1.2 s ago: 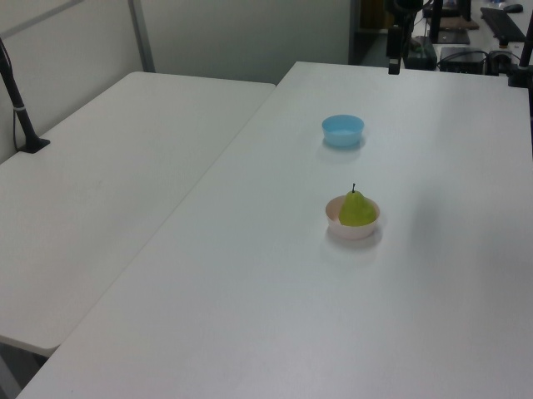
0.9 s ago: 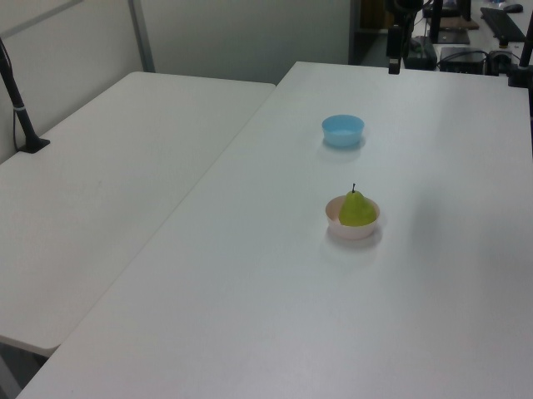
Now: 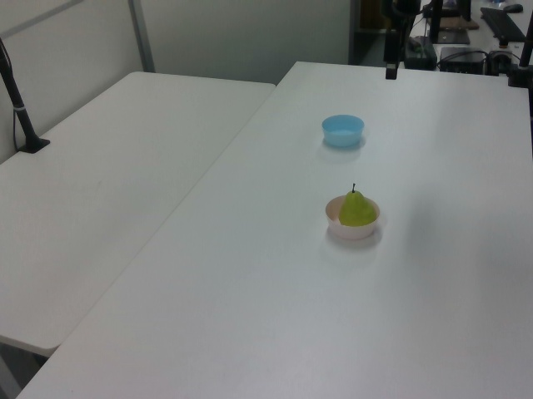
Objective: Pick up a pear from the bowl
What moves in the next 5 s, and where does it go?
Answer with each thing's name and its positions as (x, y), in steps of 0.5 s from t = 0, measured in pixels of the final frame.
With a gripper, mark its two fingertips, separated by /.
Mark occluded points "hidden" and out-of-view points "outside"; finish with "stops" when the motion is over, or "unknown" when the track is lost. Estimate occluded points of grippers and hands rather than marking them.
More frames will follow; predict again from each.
green pear: (357, 210) (357, 210) (357, 210) (357, 210) (357, 210) (357, 210) (356, 204) (359, 173) (368, 144) (379, 138) (378, 153)
gripper: (399, 61)/(392, 78) (385, 99)/(384, 118) (367, 146)/(368, 168) (359, 180)/(362, 203) (358, 195)/(362, 218) (355, 204)/(358, 222) (354, 201)/(356, 218) (358, 166)/(360, 182) (369, 133)/(368, 147) (381, 130)/(380, 142) (379, 148)/(379, 160)

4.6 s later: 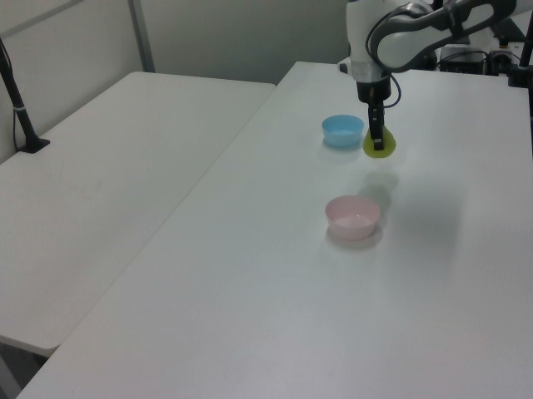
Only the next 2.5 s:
green pear: (379, 141) (378, 156) stops
gripper: (380, 136)/(380, 148) (379, 150)/(379, 162) (375, 129)/(373, 148) (381, 94)/(375, 114) (409, 60)/(401, 77) (409, 62)/(400, 79)

